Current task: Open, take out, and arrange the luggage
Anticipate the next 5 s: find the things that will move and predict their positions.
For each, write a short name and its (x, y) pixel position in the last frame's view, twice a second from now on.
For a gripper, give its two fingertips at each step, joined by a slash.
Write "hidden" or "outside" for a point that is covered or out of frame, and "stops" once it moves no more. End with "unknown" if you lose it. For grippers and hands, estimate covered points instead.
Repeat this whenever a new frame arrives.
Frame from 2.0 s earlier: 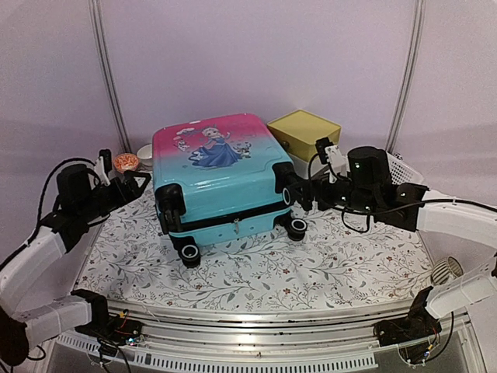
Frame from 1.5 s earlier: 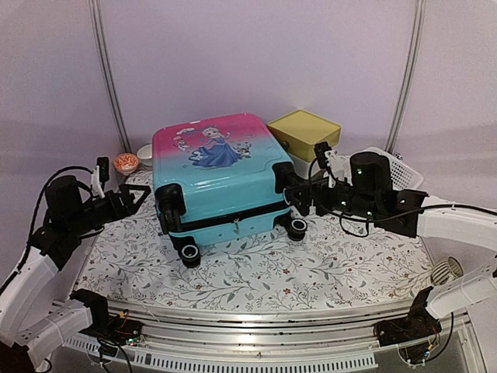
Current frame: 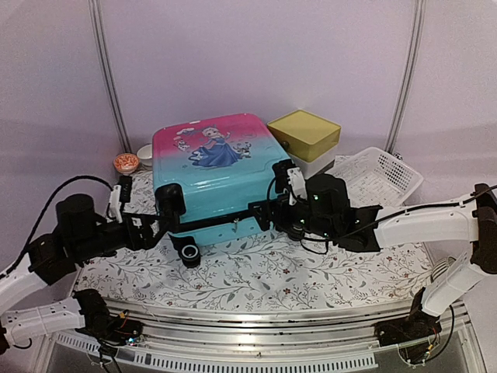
robot's left gripper: (156, 219)/(175, 221) (155, 217)/(175, 219) (164, 230)/(187, 231) (165, 236)/(194, 236) (160, 233)/(190, 231) (162, 230)/(193, 227) (162, 237)/(195, 236) (158, 227)/(187, 223) (162, 220)/(187, 217) stops
robot's right gripper: (249, 206)/(278, 198) (248, 209)/(276, 201) (250, 215)/(275, 207) (249, 221)/(276, 212) (251, 217)/(279, 208) (254, 206)/(283, 197) (255, 210)/(283, 201) (249, 225)/(270, 217) (232, 236)/(251, 225) (227, 224)/(243, 216) (233, 220)/(238, 218)

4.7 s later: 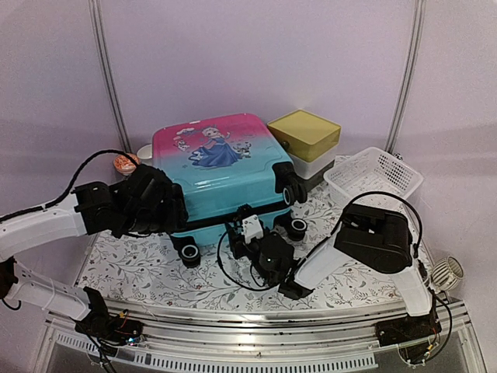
pink and teal suitcase: (220, 180) (219, 180) (218, 181) (214, 182) (211, 182) stops
robot's left gripper: (165, 219)/(186, 215) (164, 216)/(181, 212) (162, 216)/(178, 210) (152, 215)/(167, 210) (143, 212)/(157, 208) stops
robot's right gripper: (226, 223)/(242, 216) (240, 222)/(241, 221) (263, 218)/(264, 217) (283, 222)/(290, 219) (285, 237)/(299, 229) (278, 241)/(292, 231) (265, 239)/(278, 230) (259, 240)/(272, 231) (254, 243)/(267, 233) (253, 241)/(266, 233) (250, 235)/(262, 228)

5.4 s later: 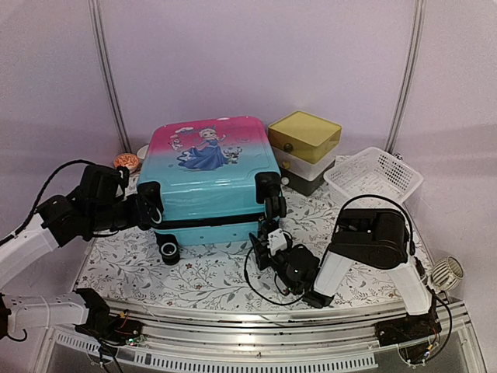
robot's left gripper: (141, 213)/(154, 208) (141, 213)/(154, 208) (140, 213)/(153, 209) (139, 213)/(152, 208) (138, 213)/(151, 208) (138, 213)/(151, 208) (135, 213)/(148, 208) (120, 194)/(146, 185) (110, 181)/(133, 169) (118, 175)/(140, 165) (141, 177)/(157, 166)
robot's right gripper: (251, 233)/(263, 228) (259, 227)/(261, 226) (276, 228)/(278, 227) (303, 212)/(304, 211) (312, 206)/(325, 204) (309, 201)/(325, 194) (301, 186)/(322, 179) (274, 173)/(304, 168) (261, 179)/(287, 176) (255, 174)/(280, 175) (250, 174)/(273, 177)

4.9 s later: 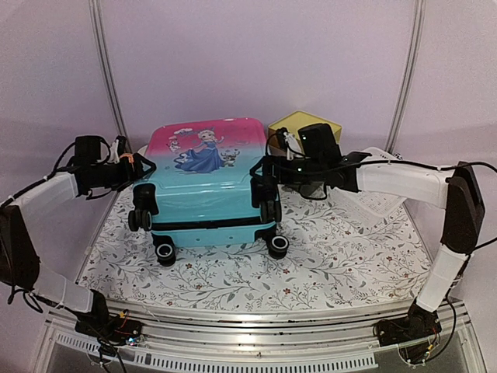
pink and teal suitcase: (207, 184) (201, 186) (195, 193) (195, 193) (194, 193) (190, 192) stops
robot's left gripper: (138, 177)/(155, 167) (139, 172)/(154, 161) (131, 155)/(149, 143) (106, 161)/(126, 149) (123, 209)/(136, 197) (154, 224)/(165, 220) (175, 240)/(192, 243) (175, 238)/(193, 244) (177, 239)/(196, 245) stops
robot's right gripper: (250, 173)/(274, 176) (234, 194)/(262, 190) (216, 220)/(245, 208) (243, 205)/(271, 198) (220, 221)/(243, 216) (213, 234)/(233, 223) (224, 261)/(244, 243) (245, 264)/(263, 244) (227, 249)/(248, 235) (227, 260)/(243, 248) (215, 265)/(225, 256)

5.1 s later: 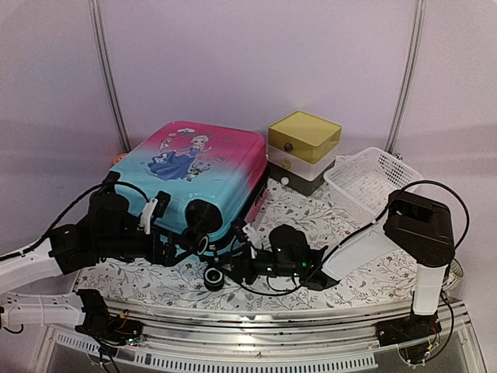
robot's left gripper: (180, 241)/(198, 248) (184, 244)/(204, 250) (190, 240)/(210, 247) (191, 234)/(207, 238) (185, 232)/(195, 234) (184, 233)/(194, 235) (184, 233)/(195, 236) (182, 234)/(192, 237) (180, 234)/(190, 237) (176, 233)/(187, 236) (170, 234)/(181, 236)
robot's right gripper: (215, 266)/(225, 257) (212, 260)/(216, 256) (218, 256)/(219, 255) (227, 250)/(228, 250) (250, 226)/(251, 226) (255, 219)/(260, 217) (239, 244)/(248, 236) (246, 223)/(259, 214) (242, 224)/(253, 214) (246, 218)/(246, 217) (261, 200)/(261, 200)

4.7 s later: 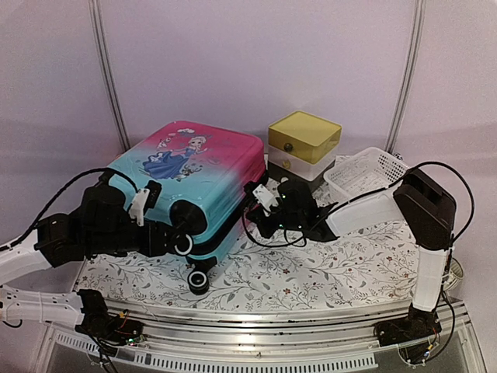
robot's left gripper: (173, 233)/(184, 236) (167, 233)/(178, 236) (162, 234)/(173, 236) (140, 226)/(160, 224) (123, 220)/(146, 211) (134, 224)/(157, 216) (141, 228)/(164, 224) (145, 228)/(168, 225) (146, 233)/(168, 230) (148, 234)/(169, 232) (144, 235)/(166, 231)
robot's right gripper: (249, 214)/(250, 214) (268, 192)/(269, 192) (269, 194)/(270, 194) (279, 215)/(280, 215) (282, 217)/(285, 215) (270, 203)/(280, 197) (265, 205)/(276, 196) (264, 199)/(278, 187) (264, 204)/(276, 192) (265, 193)/(268, 190) (274, 194)/(274, 194)

